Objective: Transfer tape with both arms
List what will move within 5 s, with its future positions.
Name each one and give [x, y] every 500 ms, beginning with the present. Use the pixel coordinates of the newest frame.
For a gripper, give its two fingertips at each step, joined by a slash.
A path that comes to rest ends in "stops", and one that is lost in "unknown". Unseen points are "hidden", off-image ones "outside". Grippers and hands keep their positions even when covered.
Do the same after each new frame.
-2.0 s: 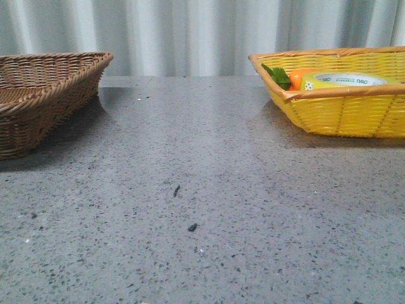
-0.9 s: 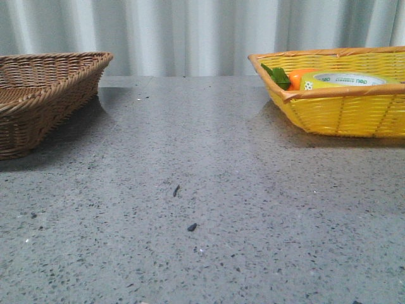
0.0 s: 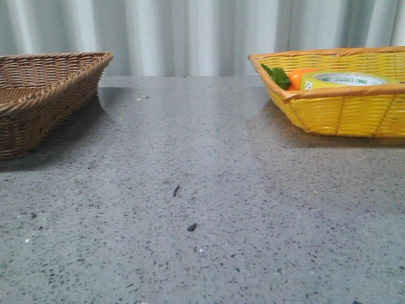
yellow tape roll: [348, 99] [348, 99] [348, 99] [348, 99] [348, 99] [348, 99] [348, 99] [349, 99] [354, 99] hidden [197, 85]
right gripper: outside outside outside outside outside outside [323, 0]/[363, 6] [305, 71]/[343, 72] [309, 94]/[329, 91] outside [157, 82]/[175, 76]

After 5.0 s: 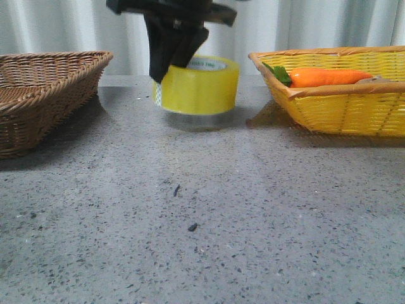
yellow tape roll: [197, 85] [188, 110] [190, 111] [190, 111] [190, 111] [190, 111] [194, 101] [204, 75] [133, 82] [62, 89] [5, 95]
left gripper: outside outside outside outside [140, 34]/[173, 28] [140, 79]/[179, 76] [148, 88]/[183, 85] [162, 66]/[182, 63] outside outside outside
right gripper: [157, 82]/[175, 76] [111, 50]/[166, 62] outside outside outside outside outside outside outside outside outside

